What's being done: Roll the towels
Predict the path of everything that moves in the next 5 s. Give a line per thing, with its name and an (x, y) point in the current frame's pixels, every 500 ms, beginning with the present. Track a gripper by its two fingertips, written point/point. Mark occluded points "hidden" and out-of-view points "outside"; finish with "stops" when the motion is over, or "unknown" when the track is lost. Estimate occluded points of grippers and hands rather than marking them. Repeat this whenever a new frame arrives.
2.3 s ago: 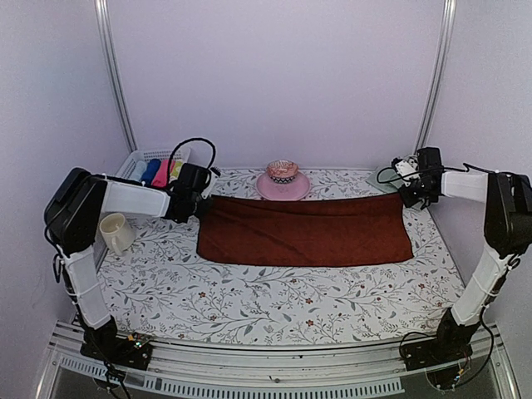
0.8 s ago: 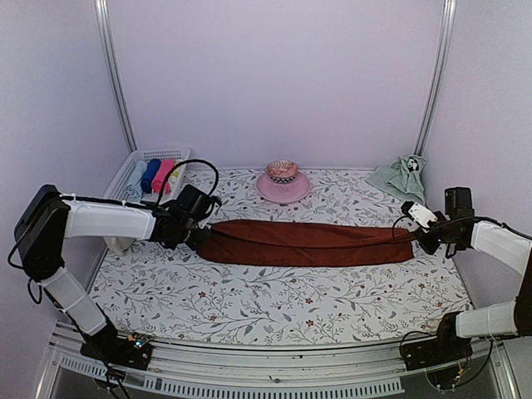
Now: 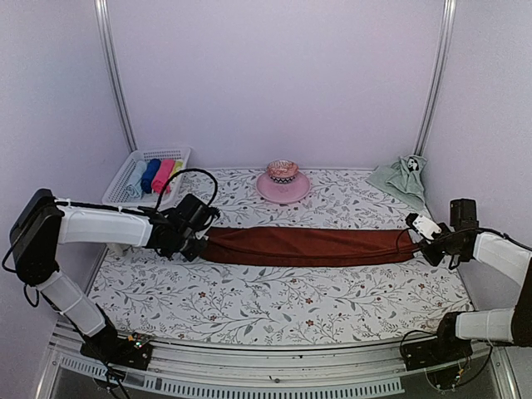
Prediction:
robot's left gripper: (193, 240)/(193, 240) (186, 241)/(199, 256) (177, 219)/(202, 241) (191, 215)/(209, 230) (195, 217)/(211, 231) (195, 216)/(210, 230) (194, 217)/(209, 231) (193, 216)/(208, 230) (191, 220)/(205, 233) stops
robot's right gripper: (420, 245)/(420, 244) (416, 253)/(423, 243) (414, 232)/(430, 213) (410, 225)/(415, 222) (404, 231)/(413, 227) (407, 235)/(413, 233) (407, 235)/(409, 235) (407, 231)/(407, 231) (408, 227)/(408, 227) (407, 226)/(414, 225) (406, 232)/(411, 232)

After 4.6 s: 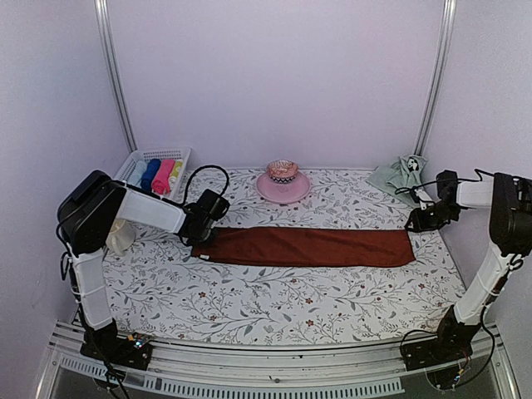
robot's left gripper: (191, 221)/(204, 234) (191, 221)/(204, 234) (191, 221)/(204, 234) (191, 220)/(203, 233) (190, 219)/(204, 233) (186, 215)/(205, 234) (189, 215)/(210, 236) (193, 218)/(214, 239) (197, 234)/(218, 256) (191, 240)/(212, 263) (187, 235)/(209, 257)
robot's right gripper: (407, 227)/(414, 227) (405, 233)/(410, 233) (407, 233)/(407, 233) (408, 228)/(408, 228) (408, 224)/(408, 224) (404, 228)/(411, 227) (412, 226)/(423, 220) (391, 238)/(399, 231) (387, 250)/(396, 243) stops

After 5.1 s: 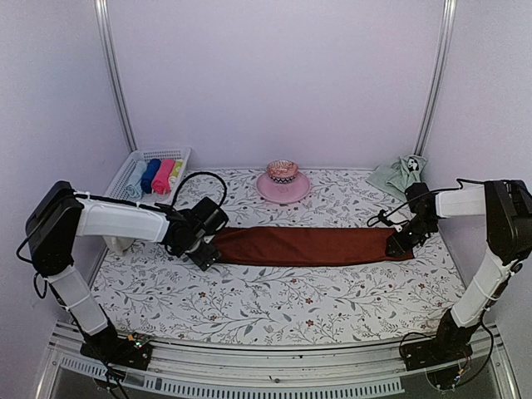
dark red towel: (303, 246) (303, 246) (303, 246) (303, 246) (303, 246) (303, 246) (303, 246) (322, 246) (331, 244) (316, 244) (304, 244)
robot's left gripper: (186, 235)/(208, 257) (184, 239)/(205, 261) (182, 239)/(204, 260) (180, 243)/(204, 264) (187, 215)/(214, 234) (200, 221)/(227, 243) (207, 232)/(233, 255) (206, 235)/(232, 257) (205, 236)/(230, 258) stops
robot's right gripper: (388, 254)/(398, 247) (388, 254)/(398, 247) (388, 254)/(398, 246) (389, 253)/(401, 244) (403, 240)/(420, 233) (402, 247)/(417, 244) (403, 245)/(411, 243) (412, 242)/(412, 242) (430, 217)/(430, 217) (344, 198)/(344, 198) (291, 210)/(291, 210)

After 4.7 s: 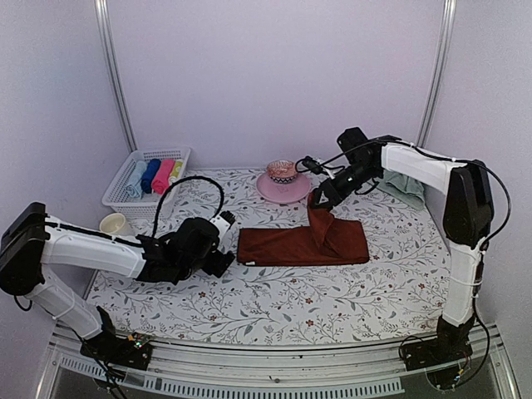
dark red towel: (307, 244) (302, 244) (298, 245) stops
robot's right gripper: (312, 206)/(312, 206) (283, 213)/(284, 213) (267, 232)/(267, 232) (253, 236)/(257, 233) (253, 223)/(256, 218) (268, 244)/(274, 237) (269, 256)/(274, 251) (261, 267)/(263, 262) (254, 274)/(255, 266) (265, 223)/(271, 215) (262, 234)/(270, 228)

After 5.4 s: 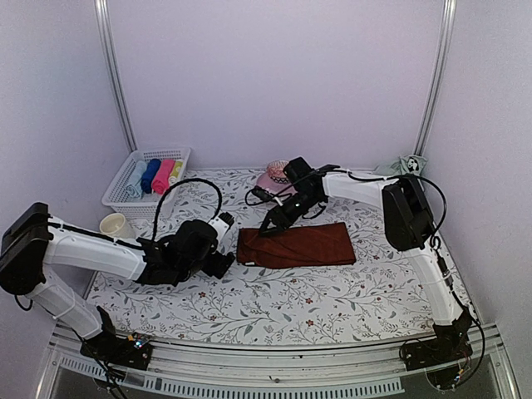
robot's left gripper: (203, 234)/(230, 254) (203, 234)/(230, 255) (204, 235)/(230, 256) (204, 237)/(230, 258) (204, 236)/(231, 257) (204, 236)/(231, 257) (207, 210)/(235, 221) (238, 215)/(256, 218) (240, 222)/(255, 226) (240, 233)/(251, 236) (244, 229)/(246, 229)
robot's right gripper: (259, 235)/(263, 232) (259, 238)/(263, 234) (263, 239)/(268, 234) (262, 233)/(263, 233) (257, 244)/(257, 244) (248, 261)/(249, 257) (260, 262)/(260, 251) (295, 238)/(300, 229) (310, 229)/(318, 221) stops

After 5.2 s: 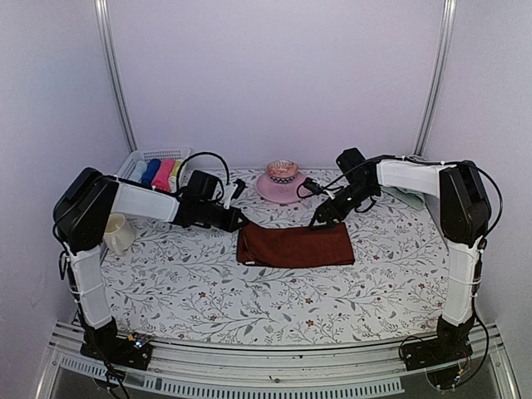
robot's left gripper: (247, 223)/(248, 223) (246, 224)/(247, 225) (229, 217)/(248, 224) (239, 247)/(265, 262) (233, 252)/(261, 267) (230, 249)/(258, 263) (224, 248)/(253, 261) (215, 256)/(244, 268) (211, 243)/(241, 253) (251, 227)/(255, 228) (256, 239)/(256, 239)
robot's right gripper: (310, 229)/(318, 221) (310, 229)/(318, 221) (305, 235)/(312, 227) (298, 241)/(306, 230) (298, 240)/(309, 229) (300, 240)/(312, 230) (300, 240)/(312, 229) (301, 241)/(313, 231) (301, 241)/(313, 231) (315, 225)/(322, 220) (323, 230)/(329, 228)

